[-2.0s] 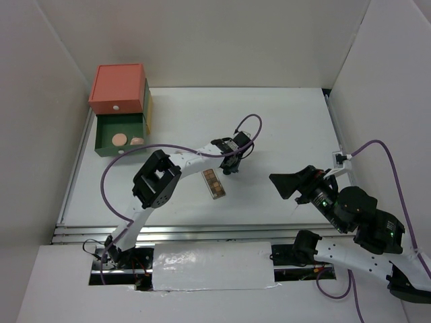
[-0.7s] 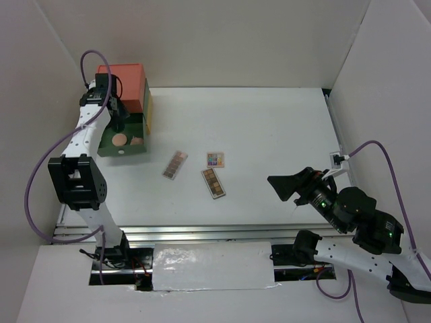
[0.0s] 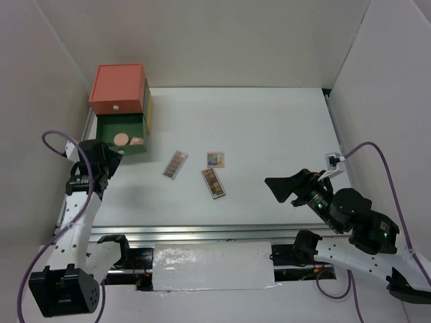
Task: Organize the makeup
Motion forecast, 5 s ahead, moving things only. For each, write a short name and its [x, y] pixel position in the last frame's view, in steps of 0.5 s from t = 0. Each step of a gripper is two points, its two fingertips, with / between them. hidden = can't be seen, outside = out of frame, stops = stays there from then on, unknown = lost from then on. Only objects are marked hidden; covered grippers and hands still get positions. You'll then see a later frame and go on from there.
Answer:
green drawer: [121, 133] [121, 131] [121, 130] [122, 125] [122, 115] [123, 107] [124, 101] [124, 102] [123, 106] [124, 102] [124, 100]
round peach powder puff: [121, 139] [121, 138] [121, 137] [121, 132] [122, 122] hidden hidden hidden [123, 114] hidden hidden
peach makeup sponge: [137, 141] [137, 140] [137, 139] [136, 134] [136, 124] hidden hidden hidden [137, 115] hidden hidden
robot's left gripper: [113, 165]/[119, 153] [122, 170]/[123, 167] [117, 155]/[118, 151] [116, 145]/[117, 139] [117, 138]/[119, 132] [117, 128]/[120, 119] [117, 126]/[121, 113] [117, 127]/[122, 113] [121, 141]/[124, 123] [123, 134]/[128, 117] [125, 136]/[130, 119]
robot's right gripper: [264, 176]/[281, 177] [266, 177]/[282, 177] [269, 175]/[285, 175] [268, 174]/[286, 174] [259, 170]/[279, 170] [248, 168]/[271, 166] [241, 163]/[264, 161] [244, 162]/[267, 160] [243, 165]/[265, 162] stops

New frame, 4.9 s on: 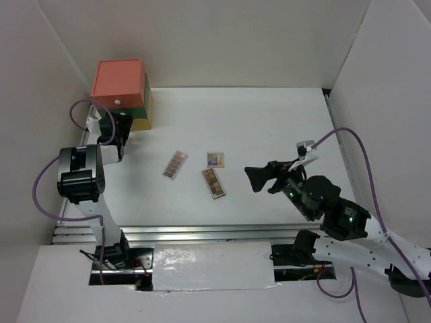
robot's left gripper: [124, 133]/[129, 116] [126, 144]/[131, 127] [123, 136]/[128, 123] [123, 126]/[129, 117] [123, 122]/[130, 116] [124, 127]/[131, 122] [126, 130]/[133, 125] [125, 124]/[132, 120] [124, 121]/[131, 117] stops
robot's right gripper: [244, 166]/[267, 161] [243, 166]/[265, 162] [241, 169]/[263, 163] [242, 170]/[263, 164] [242, 171]/[262, 165] [243, 171]/[262, 165] [242, 172]/[262, 165] stops

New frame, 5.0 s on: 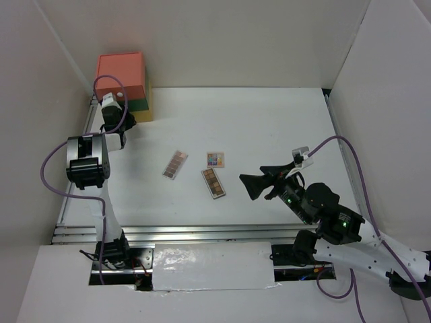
yellow drawer: [131, 105] [131, 104] [131, 104] [129, 111] [128, 118] [128, 126] stops
robot's left gripper: [126, 119]/[133, 115] [126, 119]/[133, 115] [127, 117]/[132, 115] [126, 121]/[131, 118] [123, 132]/[128, 129] [121, 137]/[125, 134] [113, 144]/[128, 131] [145, 123]/[167, 116] [158, 154]/[179, 155] [163, 159]/[184, 160] [167, 163]/[185, 164]
robot's right gripper: [239, 173]/[259, 166] [240, 173]/[259, 166] [239, 174]/[259, 166] [239, 174]/[258, 166] [242, 175]/[260, 167] [245, 178]/[262, 169] [246, 178]/[263, 170] [246, 177]/[264, 169] [245, 183]/[262, 175] [247, 185]/[263, 178] [248, 187]/[263, 180]

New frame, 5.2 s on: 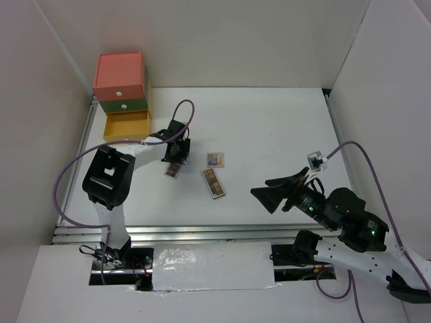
long pinkish nude eyeshadow palette: [176, 164] [177, 154] [145, 135] [127, 124] [127, 122] [131, 124] stops
long brown eyeshadow palette: [213, 183] [213, 183] [213, 183] [213, 183] [213, 183] [213, 183] [213, 183] [213, 183] [212, 183] [186, 183] [135, 132]
robot's left gripper: [170, 161]/[185, 162] [171, 150]/[186, 150] [129, 125]/[140, 113] [120, 129]/[122, 114] [120, 131]/[120, 111] [121, 125]/[124, 104] [197, 161]/[219, 153] [203, 177]/[225, 172] [203, 185]/[221, 179] [176, 183]/[189, 177] [126, 134]/[132, 121]
robot's right gripper: [250, 187]/[264, 180] [253, 188]/[267, 180] [255, 187]/[269, 180] [252, 186]/[267, 179] [244, 185]/[262, 178] [240, 184]/[258, 178] [250, 166]/[274, 170] [256, 177]/[279, 180] [248, 182]/[272, 183] [244, 181]/[267, 181] [234, 188]/[257, 183]

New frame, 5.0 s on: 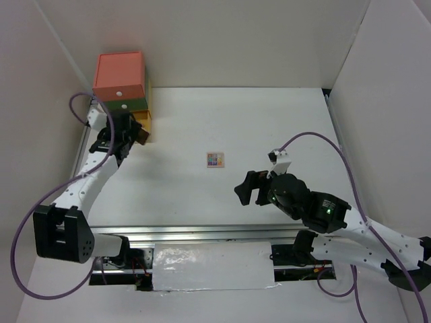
long brown eyeshadow palette: [135, 133] [125, 123] [132, 128] stops
square multicolour eyeshadow palette: [215, 159] [215, 159] [215, 159] [215, 159] [215, 159] [216, 159] [202, 152] [155, 125] [132, 124] [137, 125] [137, 125]
robot's left gripper: [129, 136]/[136, 123] [118, 125]/[120, 112] [120, 120]/[122, 100] [175, 97]/[193, 85] [209, 149]/[230, 150] [204, 158]/[224, 159] [207, 160]/[224, 160] [151, 134]/[165, 123] [120, 128]/[129, 112] [120, 131]/[129, 112] [125, 155]/[126, 154]
robot's right gripper: [235, 187]/[257, 183] [228, 190]/[250, 183] [223, 189]/[245, 182] [231, 180]/[254, 176] [243, 180]/[265, 178] [241, 178]/[265, 179] [237, 180]/[261, 180] [235, 180]/[257, 178] [233, 182]/[255, 179] stops

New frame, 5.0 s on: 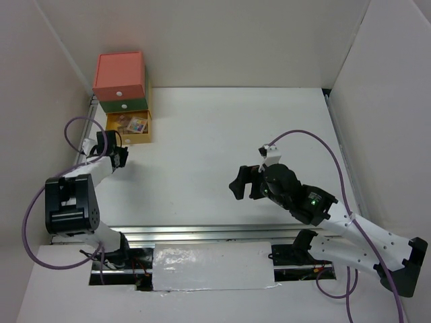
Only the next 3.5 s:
yellow drawer: [128, 127] [128, 127] [129, 113] [129, 108] [129, 104] stops
long brown eyeshadow palette: [133, 129] [133, 129] [133, 115] hidden hidden hidden hidden hidden
square multicolour eyeshadow palette: [137, 125] [137, 125] [137, 111] hidden hidden hidden hidden hidden
robot's left gripper: [125, 155]/[126, 155] [128, 146]/[128, 145] [126, 129]/[126, 129] [123, 124]/[124, 123] [120, 123]/[121, 120] [115, 134]/[119, 117] [90, 127]/[107, 109] [77, 187]/[104, 176]
robot's right gripper: [230, 183]/[252, 180] [226, 182]/[247, 177] [218, 180]/[240, 174] [212, 180]/[233, 174] [210, 179]/[231, 173] [211, 178]/[232, 172] [234, 155]/[257, 151] [283, 167]/[304, 163]

